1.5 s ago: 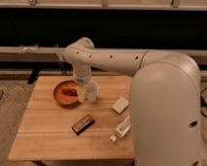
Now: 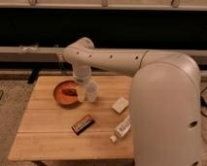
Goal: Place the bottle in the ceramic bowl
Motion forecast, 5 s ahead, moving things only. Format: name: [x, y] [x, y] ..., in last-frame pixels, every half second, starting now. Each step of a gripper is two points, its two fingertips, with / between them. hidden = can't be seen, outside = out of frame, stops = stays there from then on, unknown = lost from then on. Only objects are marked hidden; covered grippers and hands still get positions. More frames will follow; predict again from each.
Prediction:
clear plastic bottle with white cap: [125, 127] [125, 127] [125, 127] [125, 127] [125, 127] [125, 127] [125, 127] [125, 127] [126, 127] [126, 127] [128, 124]
robot's right gripper: [82, 102]/[86, 83] [82, 102]/[86, 83] [82, 102]/[86, 83] [83, 103]/[87, 85] [96, 116]/[98, 95] [108, 131]/[110, 109] [115, 142]/[116, 119] [118, 142]/[120, 120] [119, 140]/[121, 118] [118, 140]/[118, 122] [117, 132]/[117, 127]

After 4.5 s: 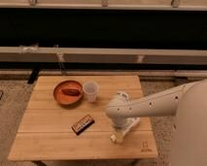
clear plastic bottle with white cap: [126, 127] [128, 124] [130, 120] [125, 115] [119, 109] [115, 102] [102, 91] [88, 78] [78, 74] [72, 78] [65, 79]
robot's right gripper: [118, 140]/[118, 122] [117, 132]/[117, 127] [117, 122]/[117, 120] [111, 112]/[111, 111] [108, 106]/[108, 104] [102, 99]/[103, 98] [89, 90]/[90, 89] [76, 80]/[76, 79] [66, 78]/[66, 77] [62, 83]/[62, 82] [56, 87]/[54, 82]

